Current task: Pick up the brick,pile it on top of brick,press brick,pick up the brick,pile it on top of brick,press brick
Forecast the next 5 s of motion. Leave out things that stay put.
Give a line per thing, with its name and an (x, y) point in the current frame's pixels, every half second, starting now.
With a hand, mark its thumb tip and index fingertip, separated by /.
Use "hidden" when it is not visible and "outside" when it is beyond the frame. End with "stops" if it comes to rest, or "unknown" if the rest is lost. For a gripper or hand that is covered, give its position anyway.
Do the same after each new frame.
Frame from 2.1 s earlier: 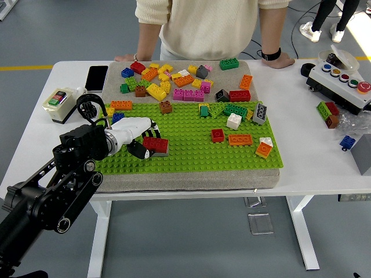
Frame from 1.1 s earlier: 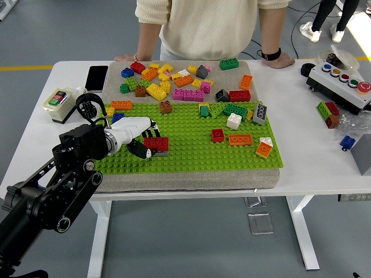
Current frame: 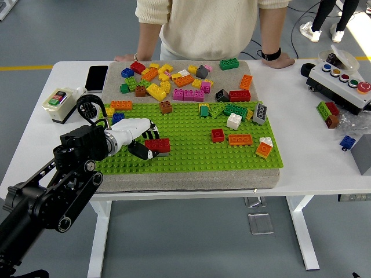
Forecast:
left robot hand: (159, 152)/(158, 139) (159, 153)/(158, 140) (158, 151)/(157, 138) (158, 151)/(158, 138) (160, 151)/(159, 137) (161, 152)/(161, 134) (166, 148)/(169, 123) (181, 147)/(181, 115) (187, 144)/(185, 112) (187, 144)/(185, 112) (183, 145)/(181, 114)

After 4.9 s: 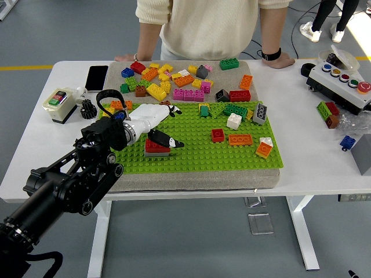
left robot hand: (184, 145)/(181, 114) (179, 145)/(177, 114) (176, 145)/(174, 113) (177, 144)/(175, 112) (180, 136)/(180, 100) (174, 139)/(170, 107) (168, 156)/(159, 134) (166, 163)/(157, 142) (166, 162)/(157, 140) (168, 161)/(158, 141) (168, 163)/(158, 144)

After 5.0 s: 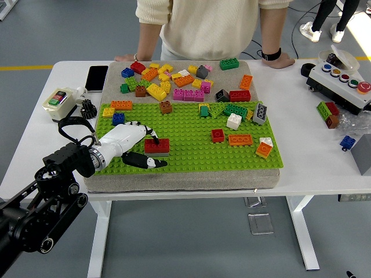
brown square brick: (166, 107) (166, 107) (166, 107) (166, 107) (166, 107) (166, 107) (166, 107) (154, 120) (146, 130) stops
left robot hand: (168, 163)/(158, 144) (168, 163)/(158, 144) (167, 164)/(158, 144) (166, 163)/(157, 144) (165, 163)/(157, 145) (166, 162)/(157, 143) (166, 157)/(157, 138) (162, 144)/(153, 123) (153, 126)/(147, 96) (145, 115)/(146, 85) (136, 99)/(144, 84)
human hand on the left: (137, 63)/(115, 60) (137, 63)/(115, 60) (137, 63)/(115, 60) (137, 63)/(115, 60) (137, 63)/(115, 60) (142, 67)/(120, 65) (168, 88)/(146, 92) (164, 114)/(146, 117) (155, 123)/(136, 123) (153, 126)/(137, 125) (152, 126)/(137, 125)

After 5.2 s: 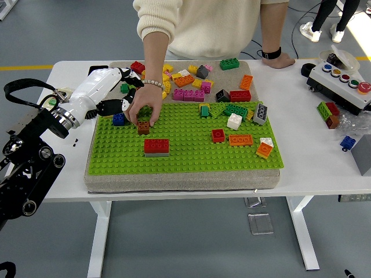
brown square brick: (143, 128) (143, 128) (143, 128) (143, 128) (143, 128) (143, 128) (143, 128) (143, 128) (144, 126) (145, 122) (146, 119)
left robot hand: (133, 92)/(143, 86) (140, 108)/(147, 79) (143, 122)/(149, 93) (144, 132)/(151, 113) (144, 133)/(150, 117) (144, 135)/(150, 117) (143, 136)/(149, 118) (142, 135)/(147, 121) (142, 131)/(147, 119) (143, 127)/(149, 115) (144, 124)/(149, 112)
human hand on the left: (151, 125)/(136, 125) (143, 80)/(130, 81) (137, 26)/(136, 26) (156, 17)/(154, 15) (161, 8)/(159, 6) outside outside (153, 19)/(150, 21) (154, 30)/(152, 33) (141, 50)/(130, 51) (132, 61)/(113, 60)
human hand on the right: (263, 63)/(293, 62) (263, 62)/(293, 62) (265, 60)/(293, 61) (253, 54)/(270, 57) (214, 45)/(216, 48) (169, 38)/(173, 42) (181, 44)/(185, 48) (234, 35)/(236, 39) (255, 48)/(261, 52) (261, 57)/(281, 62) (261, 60)/(289, 63)

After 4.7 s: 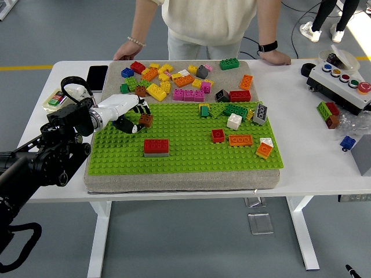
brown square brick: (146, 120) (146, 118) (145, 117) (145, 118) (147, 125) (150, 133) (155, 137) (156, 140) stops
left robot hand: (144, 125)/(150, 114) (144, 123)/(149, 111) (143, 121)/(149, 110) (143, 123)/(149, 111) (145, 130)/(151, 118) (149, 139)/(155, 126) (153, 142)/(159, 130) (154, 145)/(160, 133) stops

